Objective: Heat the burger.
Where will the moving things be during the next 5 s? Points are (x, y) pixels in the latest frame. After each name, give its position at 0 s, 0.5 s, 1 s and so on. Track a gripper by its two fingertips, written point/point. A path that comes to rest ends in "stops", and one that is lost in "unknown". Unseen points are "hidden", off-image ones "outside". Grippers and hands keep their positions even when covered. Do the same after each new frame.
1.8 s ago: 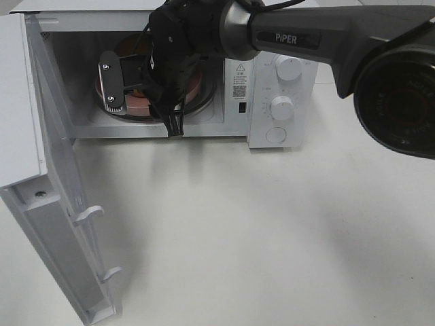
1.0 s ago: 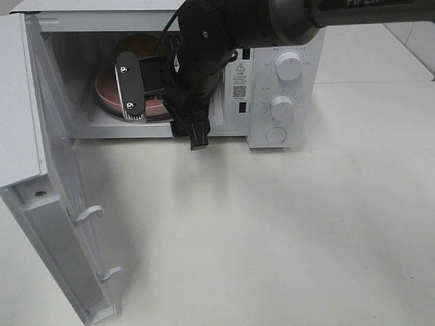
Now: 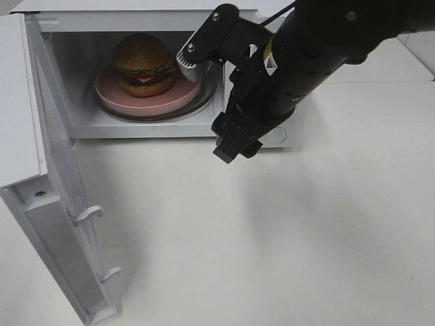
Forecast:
right gripper: (217, 128)/(249, 149) (266, 139)/(302, 178) (345, 190)/(396, 235) outside outside outside outside outside outside outside outside

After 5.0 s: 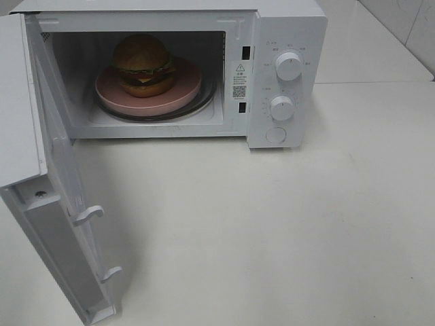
white microwave door: (50, 163) (50, 163) (50, 163) (50, 163) (50, 163) (58, 161) (103, 136) (128, 115) (137, 99) (139, 90) (139, 86)
left gripper: outside outside outside outside outside (18, 131)/(23, 134) (67, 126)/(72, 128) (108, 105)/(113, 108) (138, 81)/(143, 83) (161, 69)/(167, 71) (190, 65)/(196, 66)

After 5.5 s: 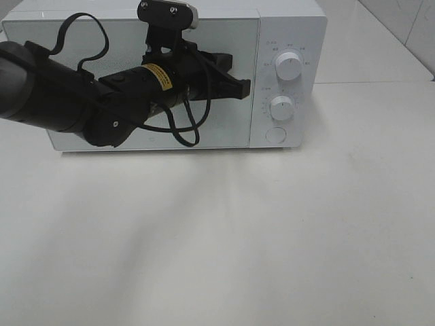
left gripper: (225, 59)/(230, 60) (224, 68)/(229, 70) (225, 134)/(230, 136) (151, 162)/(156, 164) (87, 162)/(93, 164) outside outside outside outside outside outside

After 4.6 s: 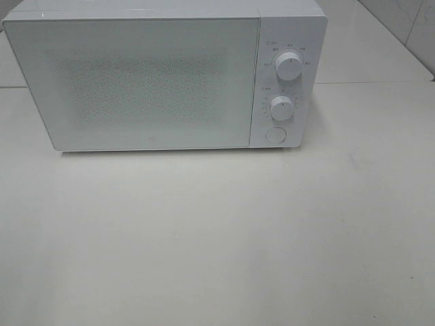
right gripper: outside outside outside outside outside outside outside outside (389, 73)/(434, 79) (373, 79)/(432, 80) (334, 100)/(404, 103)

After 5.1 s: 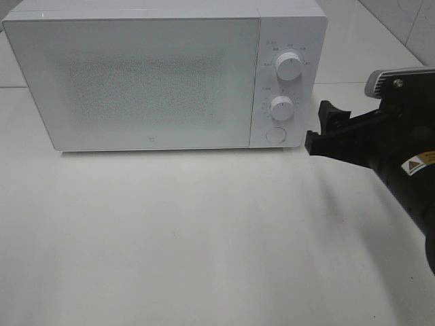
right gripper: (325, 105)/(397, 109) (282, 130)/(356, 133) (272, 118)/(338, 120) (268, 108)/(326, 109) (262, 101)/(315, 102) (260, 101)/(310, 103) (263, 104)/(302, 105) (271, 103)/(292, 107) (275, 100)/(287, 113) (279, 98)/(282, 118) (281, 96)/(279, 122)

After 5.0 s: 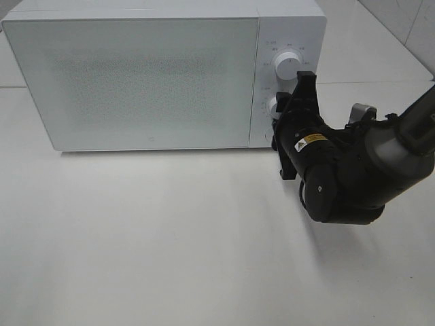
right gripper: (281, 96)/(279, 122) (281, 96)/(279, 122) (279, 95)/(276, 124) (272, 95)/(275, 151) (255, 125)/(282, 181) (260, 150)/(271, 194) (306, 174)/(330, 224) (360, 171)/(394, 228) outside outside outside

